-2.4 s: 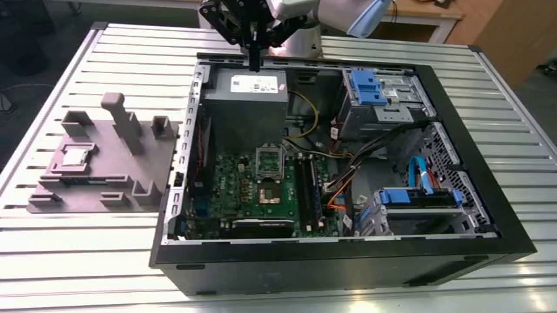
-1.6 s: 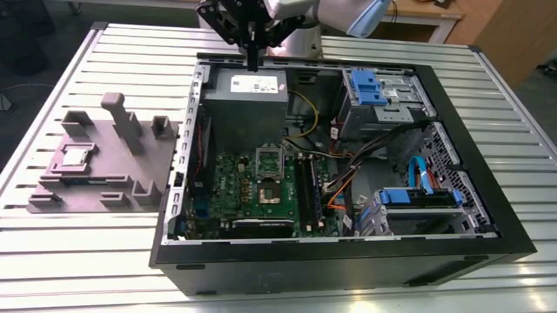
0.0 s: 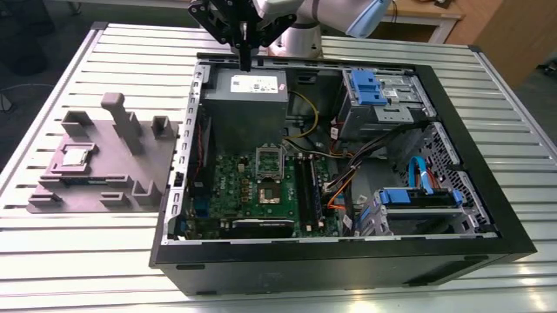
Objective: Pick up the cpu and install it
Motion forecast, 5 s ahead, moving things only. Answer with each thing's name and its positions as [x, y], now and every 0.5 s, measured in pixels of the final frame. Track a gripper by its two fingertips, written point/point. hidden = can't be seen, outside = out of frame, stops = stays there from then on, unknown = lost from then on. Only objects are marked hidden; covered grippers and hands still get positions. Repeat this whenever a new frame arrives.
gripper: [247, 70]/[247, 70] [247, 70]/[247, 70] [244, 70]/[244, 70] [243, 70]/[243, 70] [241, 70]/[241, 70] [240, 70]/[240, 70] [231, 70]/[231, 70] [231, 70]/[230, 70] stops

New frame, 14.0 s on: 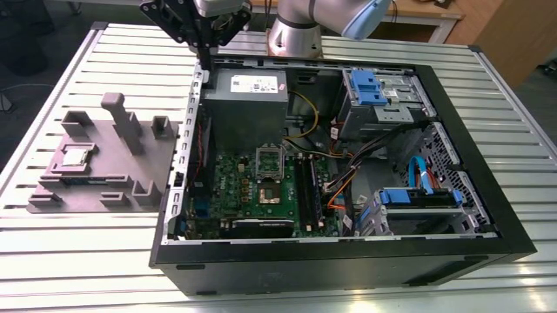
gripper: [209, 70]/[209, 70] [208, 70]/[208, 70] [207, 70]/[207, 70] [205, 70]/[205, 70] [203, 70]/[203, 70] [202, 70]/[202, 70] [201, 70]/[200, 70] stops

